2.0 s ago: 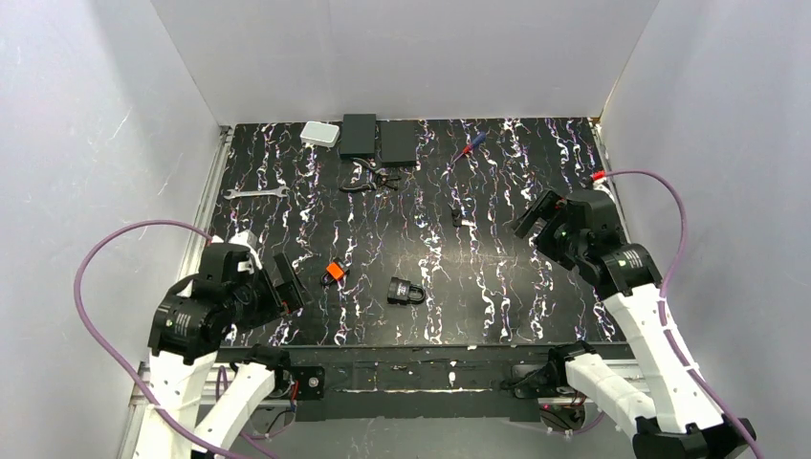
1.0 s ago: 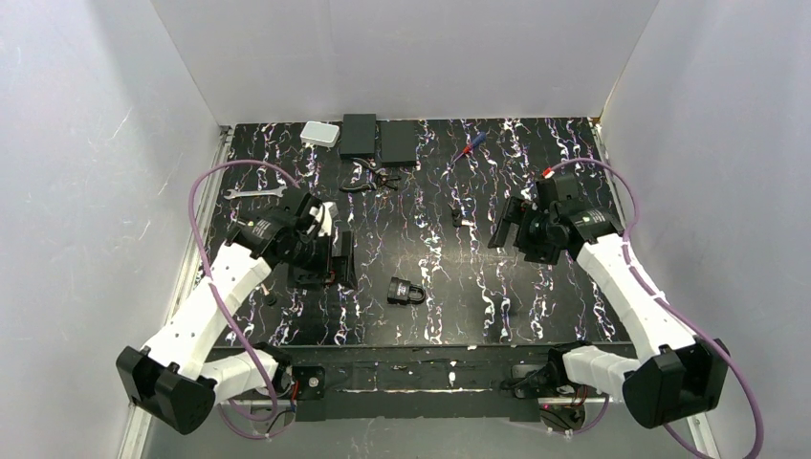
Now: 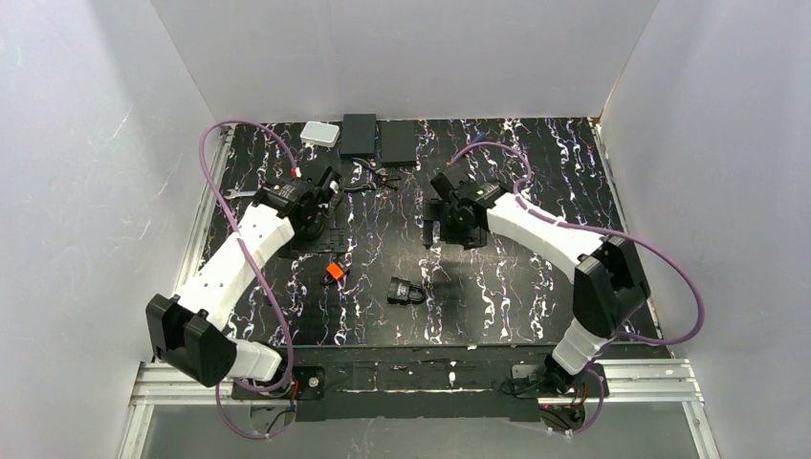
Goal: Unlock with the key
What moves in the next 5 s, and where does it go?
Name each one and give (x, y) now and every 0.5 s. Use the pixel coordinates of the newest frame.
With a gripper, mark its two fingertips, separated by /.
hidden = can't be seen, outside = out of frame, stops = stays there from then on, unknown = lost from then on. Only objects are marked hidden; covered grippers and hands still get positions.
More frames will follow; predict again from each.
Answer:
black-headed keys on a ring: hidden hidden (456, 217) (456, 217) (456, 217) (456, 217) (454, 221) (426, 221) (400, 218) (387, 206) (380, 201)
robot's left gripper: (297, 257)/(336, 255) (300, 285)/(338, 286) (302, 291)/(339, 288) (301, 294)/(339, 289) (301, 293)/(339, 288) (302, 292)/(339, 288) (304, 290)/(340, 286) (308, 289)/(344, 286) (336, 249)/(361, 254) (346, 195)/(366, 210) (362, 188)/(377, 199)
robot's right gripper: (429, 246)/(464, 247) (423, 229)/(458, 228) (443, 214)/(469, 206) (450, 211)/(469, 205) (450, 211)/(461, 208) (453, 210)/(453, 210) (452, 209)/(452, 209) (425, 226)/(425, 226) (399, 194)/(399, 194) (385, 175)/(385, 175) (379, 169)/(379, 169)

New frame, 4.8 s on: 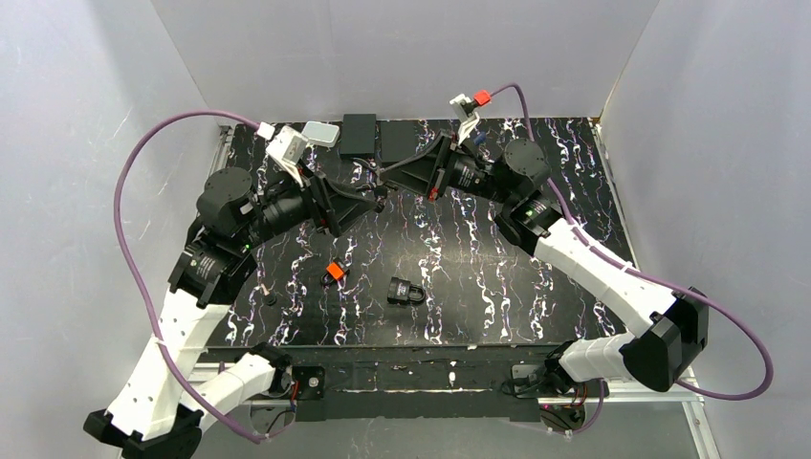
black-headed keys on a ring: (380, 199) (380, 203) (379, 204) (381, 203) (389, 242) (409, 308) (414, 321) (414, 321) (414, 321) (414, 321) (410, 301)
robot's left gripper: (357, 189)/(374, 201) (366, 187)/(378, 196) (372, 186)/(377, 190) (378, 184)/(379, 184) (375, 175)/(380, 179) (364, 184)/(379, 186) (352, 277)/(375, 279) (318, 284)/(346, 287) (308, 283)/(337, 285) (307, 281)/(335, 284) (335, 277)/(357, 283)
robot's right gripper: (380, 171)/(380, 171) (377, 171)/(377, 171) (376, 175)/(376, 175) (378, 176)/(378, 176) (389, 164)/(389, 164) (414, 174)/(421, 173) (433, 272)/(461, 262) (428, 327)/(446, 306) (415, 322)/(425, 308) (415, 314)/(418, 309) (413, 298)/(417, 292)

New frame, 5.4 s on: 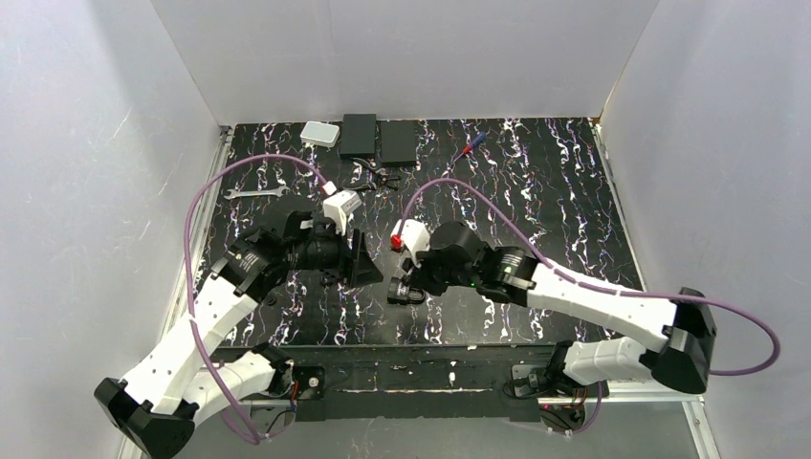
black-headed keys on a ring: (405, 270) (397, 262) (394, 260) (392, 260) (393, 258) (395, 257) (395, 251) (394, 239) stops
robot's left gripper: (368, 269)/(382, 276) (387, 242)/(399, 243) (395, 246)/(402, 245) (394, 248)/(401, 247) (394, 253)/(400, 252) (399, 252)/(400, 251) (386, 227)/(387, 226) (389, 224)/(389, 224) (389, 225)/(390, 224) (390, 226)/(390, 225) (382, 234)/(395, 225)
robot's right gripper: (410, 279)/(413, 272) (399, 256)/(402, 249) (395, 256)/(397, 249) (394, 257)/(397, 249) (393, 255)/(395, 247) (394, 255)/(397, 247) (403, 248)/(415, 226) (403, 246)/(413, 230) (404, 241)/(409, 231) (398, 239)/(402, 231) (397, 240)/(397, 240)

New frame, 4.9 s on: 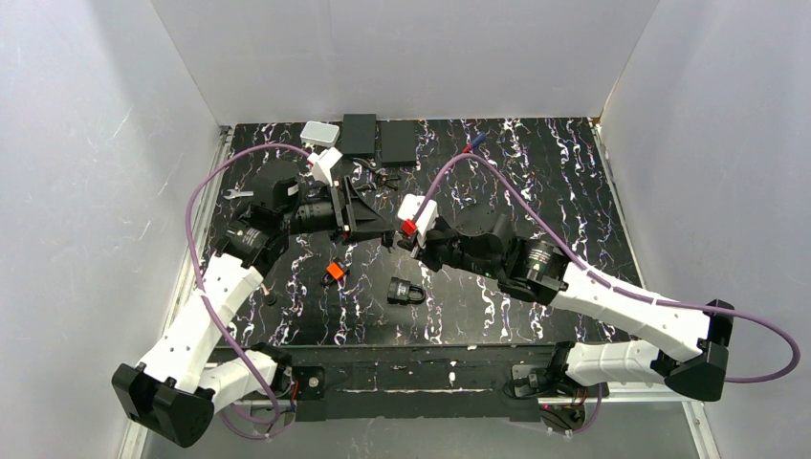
black-headed keys on a ring: (389, 240) (389, 243) (388, 248) (385, 249) (347, 252) (313, 275) (302, 286) (296, 294) (291, 299) (291, 297) (295, 287)
robot's left gripper: (386, 232)/(393, 226) (384, 232)/(393, 227) (390, 237)/(393, 235) (389, 237)/(390, 237) (343, 238)/(345, 238) (297, 269)/(299, 269) (273, 290)/(274, 290) (276, 294)/(277, 294) (283, 287)/(285, 287) (281, 285)/(283, 285) (287, 276)/(288, 275)
robot's right gripper: (398, 239)/(398, 239) (399, 245)/(399, 245) (398, 244)/(398, 244) (394, 254)/(405, 231) (382, 240)/(407, 216) (343, 276)/(365, 251) (341, 283)/(337, 251) (338, 278)/(330, 250) (338, 285)/(331, 260) (339, 277)/(338, 262) (406, 229)/(422, 225)

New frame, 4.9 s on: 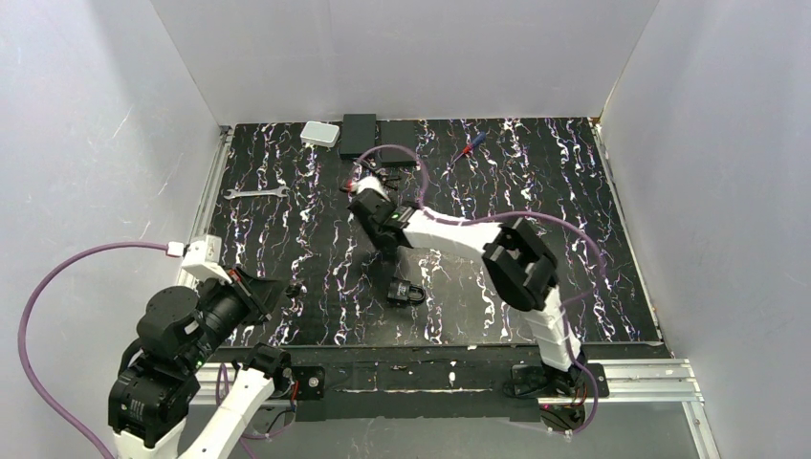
black-headed keys on a ring: (294, 289) (298, 279) (298, 282) (297, 282) (297, 280) (297, 279) (313, 243) (331, 210) (349, 195) (358, 189) (371, 199)
orange padlock: hidden hidden (465, 250) hidden hidden hidden hidden (441, 186) (439, 179) (430, 171) (428, 185)
robot's left gripper: (285, 278)/(286, 277) (289, 269)/(291, 269) (288, 272)/(290, 272) (288, 272)/(290, 272) (287, 272)/(289, 272) (288, 267)/(290, 267) (300, 235)/(301, 235) (323, 199)/(324, 198) (346, 178)/(347, 179) (353, 172)/(354, 173) (365, 171)/(366, 172)
robot's right gripper: (383, 236)/(397, 227) (463, 243)/(479, 249) (454, 239)/(484, 253) (449, 242)/(478, 245) (449, 246)/(466, 246) (448, 234)/(465, 237) (440, 181)/(449, 197) (435, 173)/(438, 192) (433, 158)/(433, 178) (422, 148)/(420, 169) (414, 162)/(417, 183)

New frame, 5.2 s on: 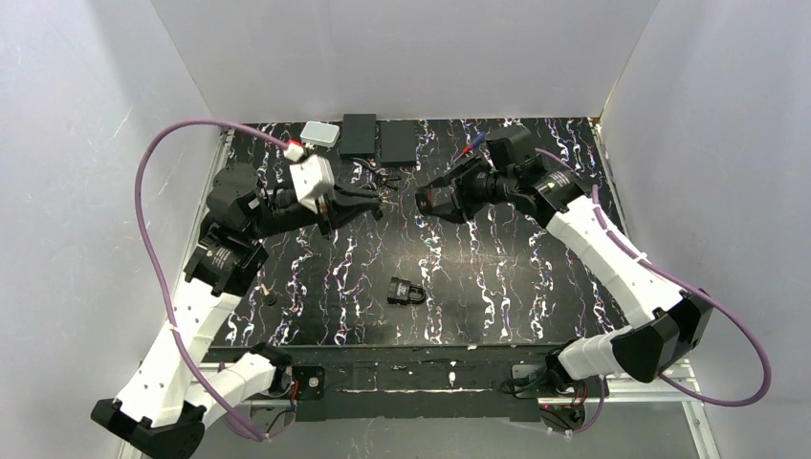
black-headed keys on a ring: (379, 209) (392, 243) (408, 261) (419, 267) hidden hidden hidden hidden hidden hidden hidden
orange padlock: (430, 199) (436, 248) (441, 268) (447, 270) (454, 273) stops
robot's left gripper: (379, 196)/(379, 198) (393, 241)/(393, 243) (409, 258)/(409, 261) (421, 266)/(420, 269) (435, 271)/(434, 273) (445, 273)/(444, 275) stops
robot's right gripper: (418, 189)/(425, 210) (425, 240)/(439, 257) (430, 271)/(447, 285) (432, 262)/(449, 276) (446, 272)/(461, 286) stops

